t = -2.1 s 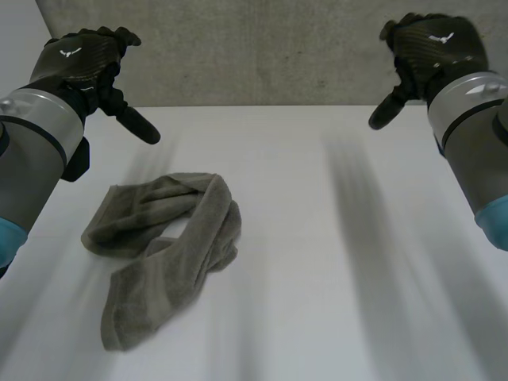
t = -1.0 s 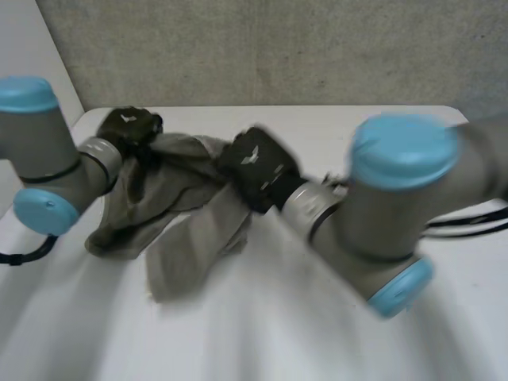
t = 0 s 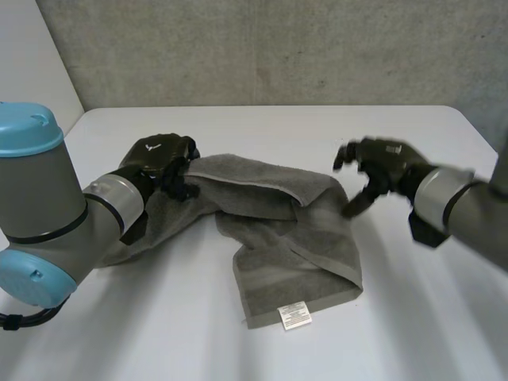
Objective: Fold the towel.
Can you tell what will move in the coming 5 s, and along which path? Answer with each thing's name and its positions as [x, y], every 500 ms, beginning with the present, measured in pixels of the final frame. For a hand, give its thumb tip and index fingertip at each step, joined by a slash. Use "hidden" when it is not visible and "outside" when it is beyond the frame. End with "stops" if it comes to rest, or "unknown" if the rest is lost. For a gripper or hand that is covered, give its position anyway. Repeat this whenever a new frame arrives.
gray towel: [248, 228] [241, 224] [238, 215] [230, 139] [233, 155] [255, 195] [268, 197] [282, 199] stops
left black five-fingered robot hand: [195, 191]/[197, 156] [187, 178]/[188, 149] [184, 180]/[184, 152] [142, 106]/[148, 79] [137, 166]/[150, 136] [144, 237]/[162, 206] [147, 239]/[160, 212] [150, 242]/[158, 218] [150, 237]/[157, 215] [150, 232]/[156, 212] [147, 199]/[149, 182]
right black five-fingered robot hand: [345, 214]/[336, 167] [335, 275]/[308, 226] [336, 206]/[331, 167] [350, 76]/[342, 49] [355, 133]/[347, 110] [386, 196]/[378, 166] [404, 209]/[395, 165] [422, 221]/[413, 165] [422, 240]/[408, 188] [422, 258]/[404, 211] [379, 263]/[358, 215]

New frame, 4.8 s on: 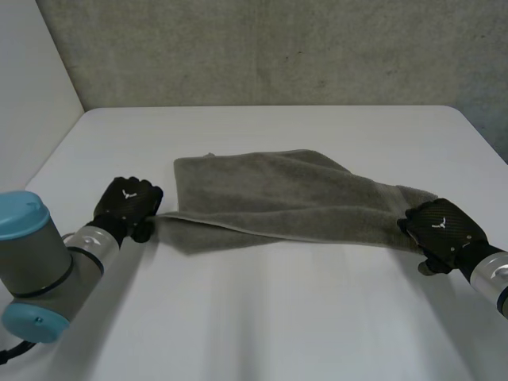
gray towel: [286, 202] [279, 197] [278, 200] [276, 200] [276, 202] [274, 206] [272, 209] [270, 207] [268, 201] [273, 206] [278, 214]
left black five-fingered robot hand: [150, 229]/[156, 210] [141, 156]/[138, 141] [136, 166]/[132, 153] [127, 163]/[122, 151] [127, 168]/[123, 155] [125, 176]/[122, 164] [124, 184]/[120, 173] [124, 186]/[121, 175] [126, 184]/[122, 172] [132, 191]/[128, 181] [138, 200]/[133, 190]
right black five-fingered robot hand: [422, 269]/[401, 225] [314, 254]/[294, 200] [303, 246]/[287, 210] [310, 241]/[296, 207] [312, 242]/[298, 208] [332, 248]/[318, 215] [353, 253]/[337, 222] [365, 236]/[352, 210] [371, 202]/[362, 185] [377, 217]/[366, 195] [381, 250]/[369, 221]

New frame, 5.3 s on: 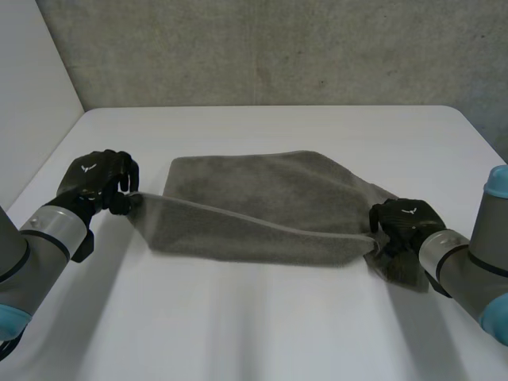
gray towel: [279, 214] [278, 213] [279, 209] [291, 182] [305, 116] [337, 163] [298, 132] [265, 129] [279, 149] [297, 152] [306, 133]
left black five-fingered robot hand: [138, 200]/[134, 190] [137, 199]/[134, 190] [133, 194]/[129, 183] [125, 183]/[120, 171] outside [156, 138]/[154, 110] [243, 214]/[240, 160] [246, 208]/[239, 164] [247, 222]/[241, 176] [258, 237]/[253, 196] [210, 164]/[206, 144]
right black five-fingered robot hand: [380, 257]/[374, 229] [373, 256]/[370, 223] [389, 219]/[381, 200] [410, 214]/[384, 190] outside [338, 116]/[321, 94] [327, 115]/[306, 86] [264, 82]/[240, 40] [287, 83]/[263, 40] [323, 82]/[297, 37] [384, 52]/[358, 20]

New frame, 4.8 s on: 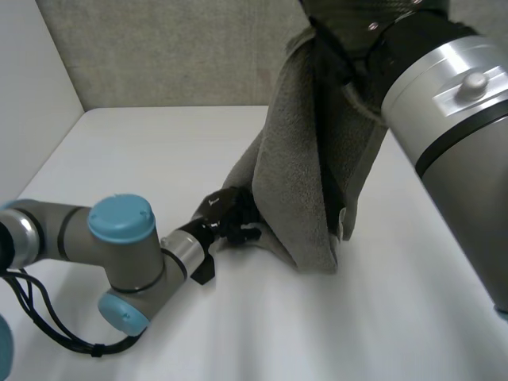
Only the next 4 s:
gray towel: [306, 155] [306, 100] [282, 149] [249, 85] [248, 157] [256, 181] [257, 188] [254, 194] [253, 196]
left black five-fingered robot hand: [259, 234]/[257, 214] [137, 58]/[130, 37] [164, 148]/[162, 131] outside [136, 163]/[136, 144] [132, 208]/[135, 188] [128, 215]/[132, 192] [126, 214]/[131, 181] [139, 242]/[151, 194]
right black five-fingered robot hand: [341, 79]/[314, 34] [447, 11]/[425, 0] [391, 170]/[368, 148] outside [338, 172]/[317, 148] [344, 224]/[325, 199] [344, 238]/[324, 211] [343, 242]/[323, 216] [343, 244]/[322, 219]

